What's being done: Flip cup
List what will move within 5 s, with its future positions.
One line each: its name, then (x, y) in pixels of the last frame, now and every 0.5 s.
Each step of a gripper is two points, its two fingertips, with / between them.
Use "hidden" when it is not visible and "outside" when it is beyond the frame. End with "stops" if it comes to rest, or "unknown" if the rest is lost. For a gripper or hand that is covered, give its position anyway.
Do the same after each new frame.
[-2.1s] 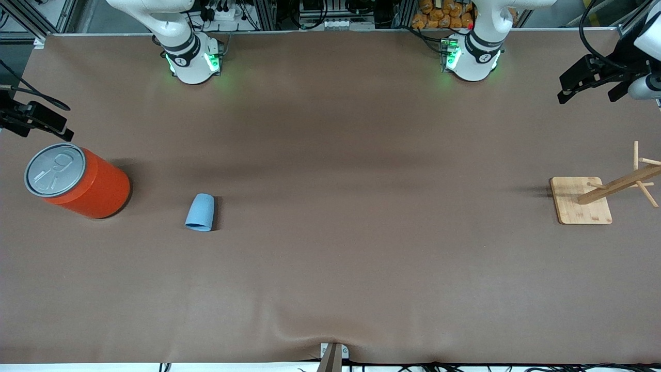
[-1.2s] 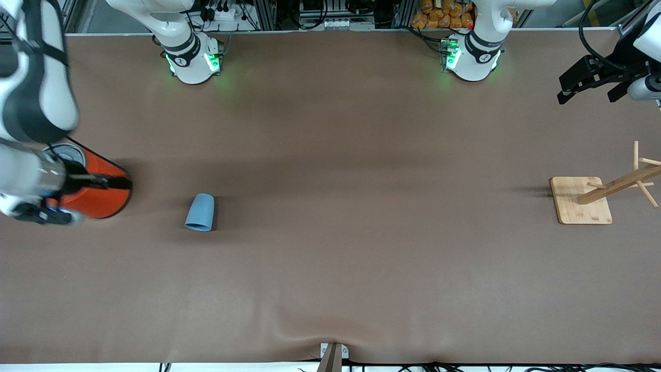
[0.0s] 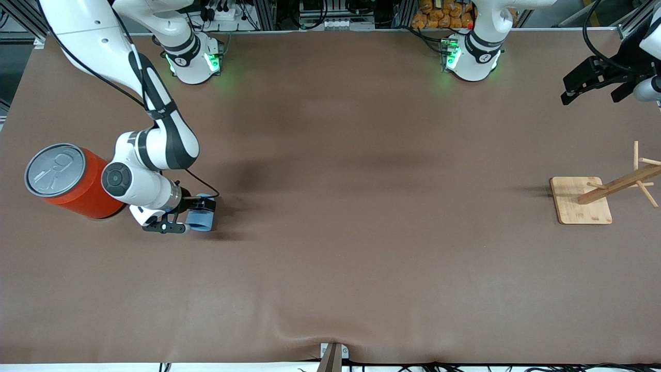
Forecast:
light blue cup: (201, 213) (206, 213) (237, 221) (289, 218) (324, 203) (347, 184) (354, 184) (356, 184) (357, 190) stops
robot's left gripper: (564, 102)/(610, 99) (564, 102)/(610, 99) (565, 102)/(610, 99) (565, 102)/(611, 99) (566, 102)/(612, 99) (559, 111)/(604, 108) (546, 118)/(588, 117) (516, 135)/(553, 135) (492, 151)/(526, 152) (467, 155)/(496, 156) (416, 174)/(441, 174)
robot's right gripper: (185, 207)/(211, 209) (193, 212)/(214, 213) (217, 218)/(240, 213) (270, 221)/(290, 204) (319, 211)/(327, 189) (346, 193)/(348, 173) (353, 193)/(355, 174) (355, 196)/(357, 172) (350, 193)/(353, 169) (322, 182)/(333, 153) (205, 211)/(239, 193)

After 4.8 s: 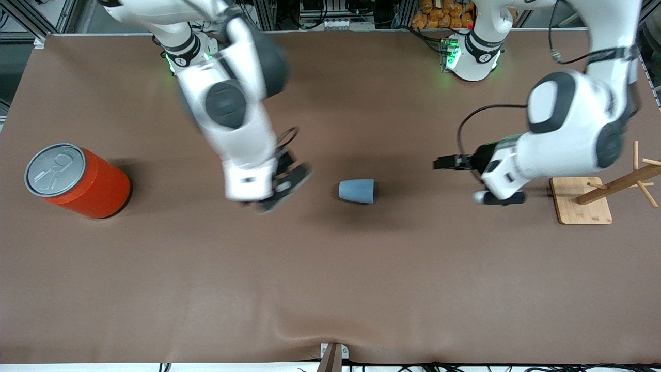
light blue cup: (357, 190) (357, 190) (357, 190) (357, 190) (357, 190) (361, 193) (402, 202) (451, 211) (471, 215) (476, 215) (477, 214)
robot's left gripper: (435, 165)/(462, 166) (400, 179)/(422, 182) (381, 183)/(393, 188) (369, 183)/(378, 188) (359, 182)/(366, 185) (360, 187)/(361, 187) (398, 196)/(399, 196) (446, 200)/(448, 201) (466, 212)/(468, 213) (465, 214)/(478, 216) (470, 203)/(503, 209)
robot's right gripper: (258, 199)/(285, 174) (118, 227)/(157, 218) (75, 201)/(114, 206) (69, 165)/(104, 176) (22, 142)/(57, 151) (11, 136)/(48, 144) (11, 135)/(47, 144) (13, 135)/(50, 143) stops

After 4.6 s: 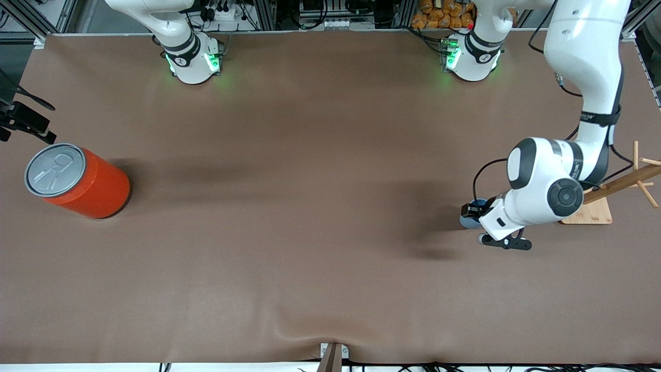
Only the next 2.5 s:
robot's left gripper: (464, 215)/(483, 217) (481, 195)/(516, 202) (533, 157)/(578, 164) (553, 105)/(601, 107) (554, 85)/(602, 84) (555, 88)/(601, 86)

